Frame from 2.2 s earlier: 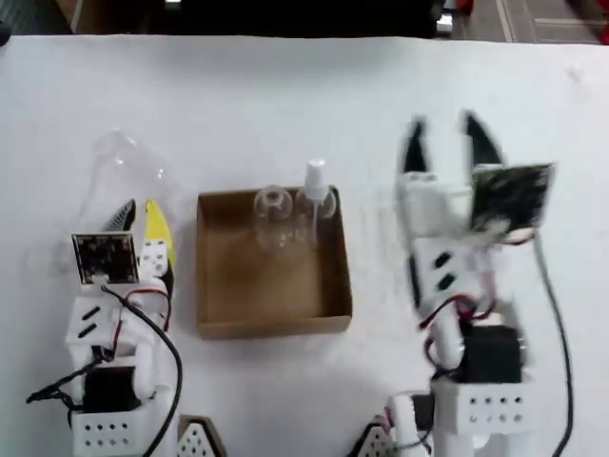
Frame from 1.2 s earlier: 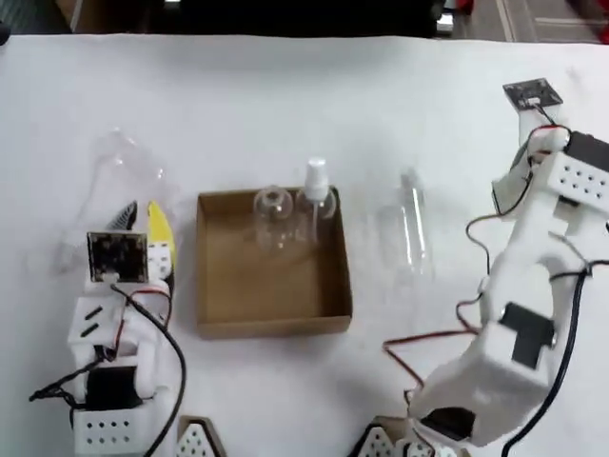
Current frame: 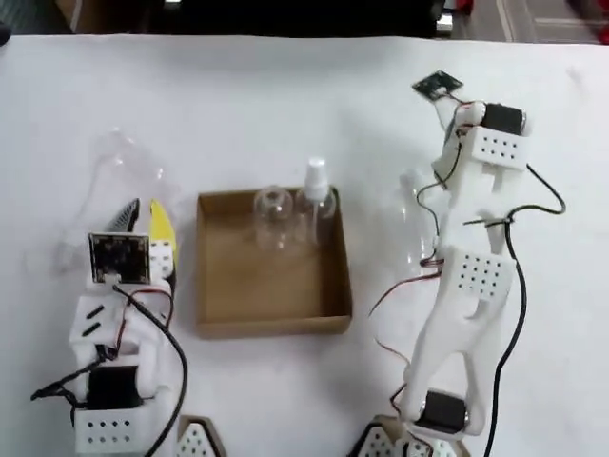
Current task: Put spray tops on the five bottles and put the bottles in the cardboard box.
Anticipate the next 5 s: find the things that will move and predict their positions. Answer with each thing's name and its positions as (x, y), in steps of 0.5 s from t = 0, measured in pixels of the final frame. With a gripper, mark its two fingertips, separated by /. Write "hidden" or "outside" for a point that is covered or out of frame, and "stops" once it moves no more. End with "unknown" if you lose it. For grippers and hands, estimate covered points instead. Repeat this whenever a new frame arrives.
white spray top: (415, 205) hidden hidden hidden hidden hidden (374, 137) (296, 150) (266, 140) (252, 137) (250, 137)
right gripper: (442, 183)/(476, 186) (404, 179)/(438, 183) (390, 183)/(425, 183) (400, 179)/(419, 178) (438, 129)/(458, 128) (464, 79)/(488, 73) (342, 109)/(372, 99) (261, 120)/(288, 105) (234, 114)/(258, 97) (222, 112)/(243, 95) (220, 114)/(240, 97)

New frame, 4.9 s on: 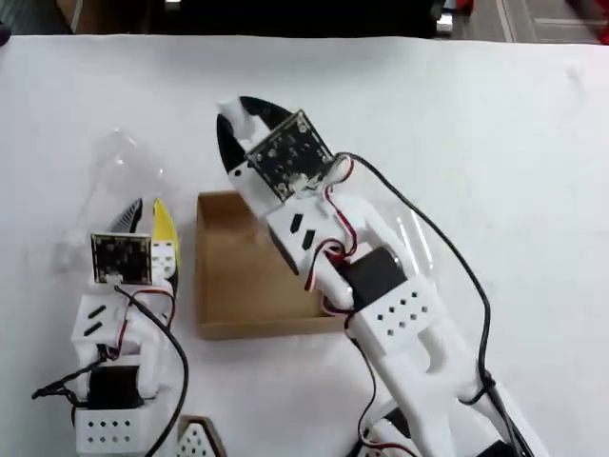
white spray top: (250, 137) (248, 139) (261, 154) hidden (270, 194) stops
right gripper: (220, 113)/(241, 96) (219, 117)/(239, 101) (240, 136)/(260, 122) (242, 137)/(284, 108) (265, 152)/(299, 132) (270, 189)/(296, 173) (269, 230)/(290, 216) (272, 238)/(289, 226) (343, 221)/(352, 215) (429, 240)/(442, 241) (414, 284)/(445, 276)

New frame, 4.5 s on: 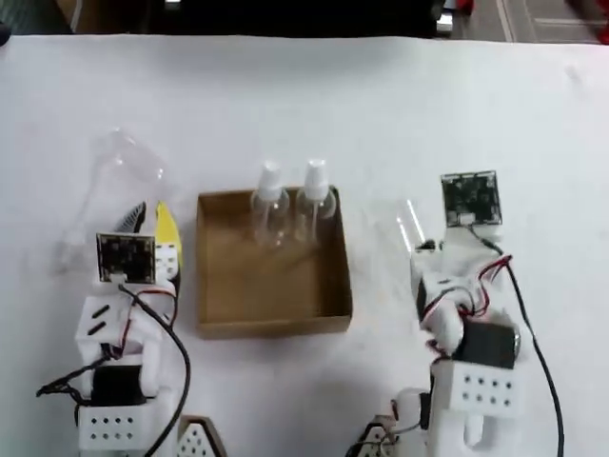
clear plastic bottle: (403, 245) (402, 247) (399, 248) (429, 232) (404, 240) (345, 250) (265, 283) (256, 257) (247, 231) (233, 215) hidden
left gripper: (145, 201)/(160, 201) (145, 201)/(160, 201) (145, 201)/(160, 201) (145, 201)/(160, 201) (145, 201)/(160, 201) (133, 203)/(165, 200) (139, 218)/(215, 210) (123, 215)/(200, 206) (108, 212)/(186, 202) (70, 216)/(145, 190) (56, 219)/(130, 186)
right gripper: (429, 240)/(442, 241) (414, 284)/(445, 276) (407, 288)/(430, 280) (427, 276)/(451, 268) (427, 288)/(447, 270) (383, 287)/(397, 263) (301, 295)/(303, 267) (272, 269)/(279, 242) (243, 242)/(255, 217) (215, 223)/(231, 199) (204, 217)/(224, 194)

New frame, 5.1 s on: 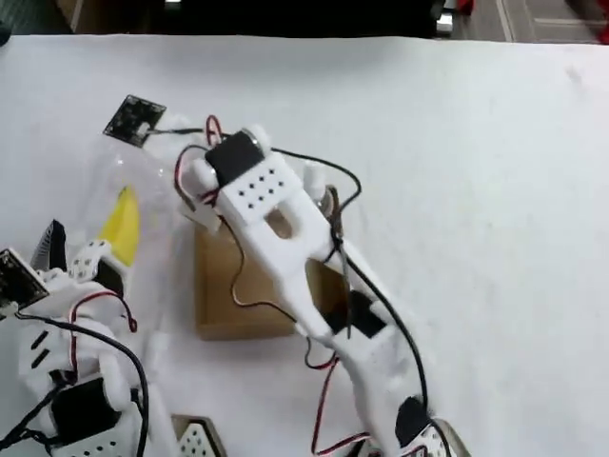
left gripper: (54, 220)/(128, 186) (63, 220)/(133, 188) (62, 219)/(129, 190) (63, 214)/(110, 196) (66, 203)/(81, 200) (86, 236)/(98, 237) (84, 284)/(112, 293) (84, 326)/(117, 350) (94, 338)/(127, 365) (121, 338)/(150, 356) (132, 330)/(156, 345)
right gripper: (203, 216)/(223, 193) (196, 208)/(223, 180) (243, 175)/(270, 154) (370, 157)/(389, 152) (419, 221)/(431, 221) (429, 235)/(439, 238) (426, 236)/(436, 238) (421, 236)/(430, 237) (408, 237)/(416, 238) stops

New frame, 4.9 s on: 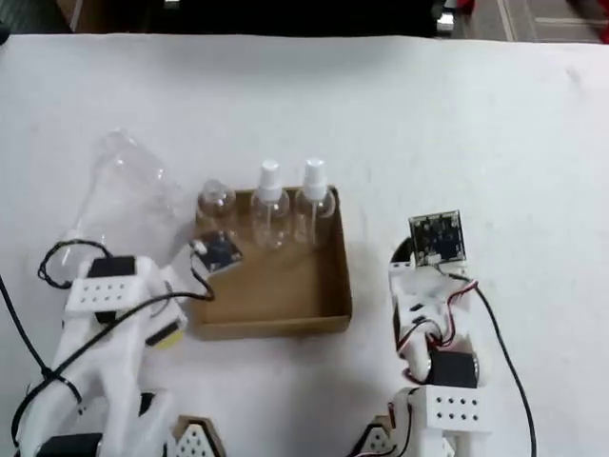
white spray top: hidden hidden (99, 299) (95, 299) hidden hidden (78, 284) (78, 284) (77, 284) (71, 284) (69, 286)
left gripper: (138, 331)/(162, 347) (96, 319)/(119, 335) (65, 314)/(89, 331) (84, 340)/(116, 364) (74, 326)/(99, 341) (62, 311)/(85, 323) (37, 276)/(58, 279) (6, 246)/(24, 235) (27, 275)/(59, 257) (22, 289)/(47, 267) (28, 294)/(54, 272)

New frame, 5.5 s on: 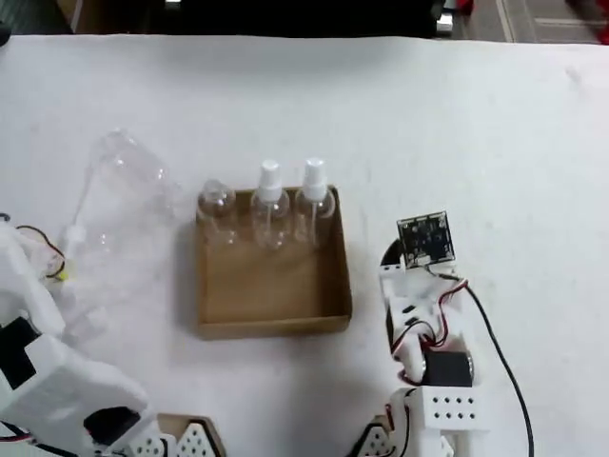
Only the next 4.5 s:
white spray top: (69, 288) (65, 288) (29, 259) (34, 239) (40, 218) (46, 198) (136, 129) (161, 105) (175, 116) (178, 119)
left gripper: (40, 296)/(66, 277) (50, 292)/(66, 283) (14, 266)/(33, 256) (27, 224)/(52, 220) (39, 183)/(71, 184) (51, 142)/(90, 149) (136, 70)/(167, 72) (159, 59)/(187, 61) (174, 73)/(201, 75) (177, 78)/(202, 79)

